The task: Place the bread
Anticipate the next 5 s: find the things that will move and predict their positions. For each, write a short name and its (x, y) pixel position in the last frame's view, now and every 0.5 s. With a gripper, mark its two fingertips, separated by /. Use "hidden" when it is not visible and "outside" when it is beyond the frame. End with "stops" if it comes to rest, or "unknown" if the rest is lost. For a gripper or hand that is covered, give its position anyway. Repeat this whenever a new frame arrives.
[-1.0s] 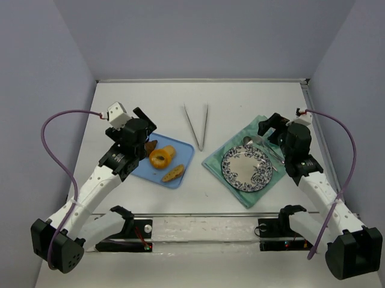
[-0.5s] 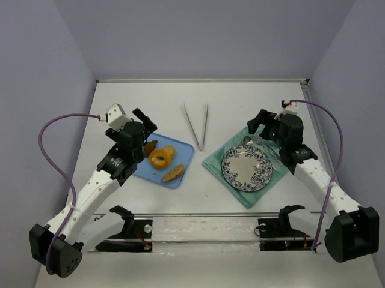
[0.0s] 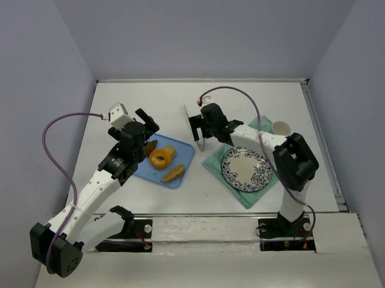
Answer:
metal tongs: (198, 127) (198, 127) (199, 125) (208, 115) (202, 144) (197, 156) (205, 161) (227, 169) (249, 178) (266, 191) (267, 175)
orange bagel: (160, 158) (160, 158) (160, 158) (160, 158) (160, 158) (160, 158) (173, 159) (201, 161) (229, 163) (248, 170) (248, 170)
robot's right gripper: (196, 132)/(213, 126) (190, 132)/(206, 128) (198, 129)/(200, 128) (209, 121)/(210, 121) (204, 159)/(206, 157) (198, 165)/(203, 160) (192, 165)/(197, 160) (194, 161)/(195, 160) (241, 165)/(243, 165) (261, 192)/(270, 196) (263, 178)/(272, 181)

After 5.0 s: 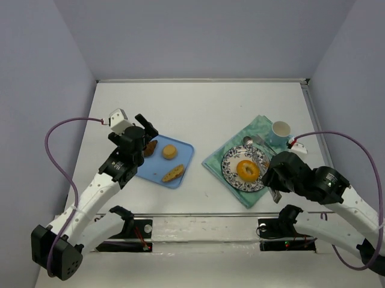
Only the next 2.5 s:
metal tongs: (267, 175) (233, 145) (219, 128) (210, 121) (205, 123) (200, 124)
robot's right gripper: (263, 178)/(272, 180) (229, 147)/(238, 146) (217, 128)/(226, 126) (202, 127)/(211, 122) (204, 118)/(219, 112) (244, 128)/(263, 128)

